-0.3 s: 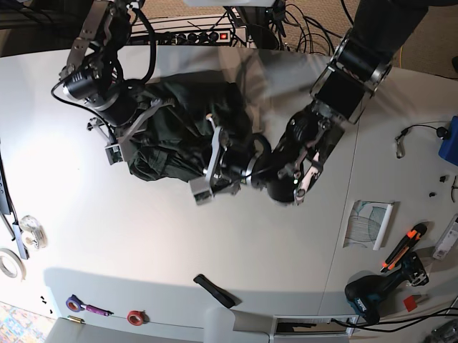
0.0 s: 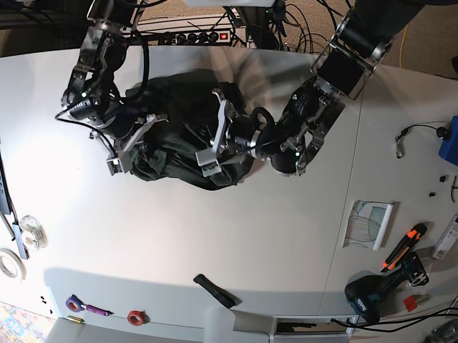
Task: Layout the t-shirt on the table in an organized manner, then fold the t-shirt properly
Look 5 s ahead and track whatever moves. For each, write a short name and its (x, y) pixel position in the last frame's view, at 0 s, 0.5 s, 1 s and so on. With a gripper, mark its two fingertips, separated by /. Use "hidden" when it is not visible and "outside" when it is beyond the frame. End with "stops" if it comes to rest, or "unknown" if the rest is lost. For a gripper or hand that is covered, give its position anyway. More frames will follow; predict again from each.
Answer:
dark green t-shirt: (189, 131) (187, 138) (184, 145) (182, 151) (182, 151) (182, 151) (182, 151) (180, 155) (102, 132) (60, 129) (51, 129)
robot's left gripper: (189, 123)/(188, 122) (221, 115)/(220, 114) (220, 116)/(220, 116) (220, 116)/(220, 115) (220, 115)/(219, 114) (207, 122)/(207, 121) (259, 208)/(258, 207) (268, 182)/(267, 181) (268, 180)/(267, 180) (267, 170)/(266, 169) (266, 175)/(265, 174)
robot's right gripper: (156, 140)/(155, 140) (151, 164)/(151, 165) (137, 197)/(137, 197) (144, 201)/(144, 201) (133, 183)/(133, 183) (125, 205)/(124, 205) (173, 163)/(173, 163) (186, 158)/(185, 158) (107, 132)/(107, 132) (61, 124)/(61, 124) (56, 137)/(55, 137)

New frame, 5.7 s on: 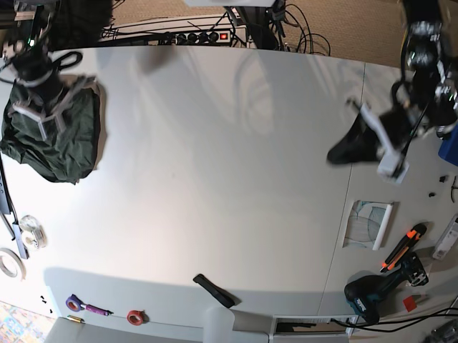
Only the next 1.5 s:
robot's left gripper: (329, 170)/(328, 169) (363, 6)/(363, 6) outside (312, 8)/(312, 7)
robot's right gripper: (68, 121)/(68, 121) (99, 5)/(99, 6) outside (163, 2)/(163, 2)

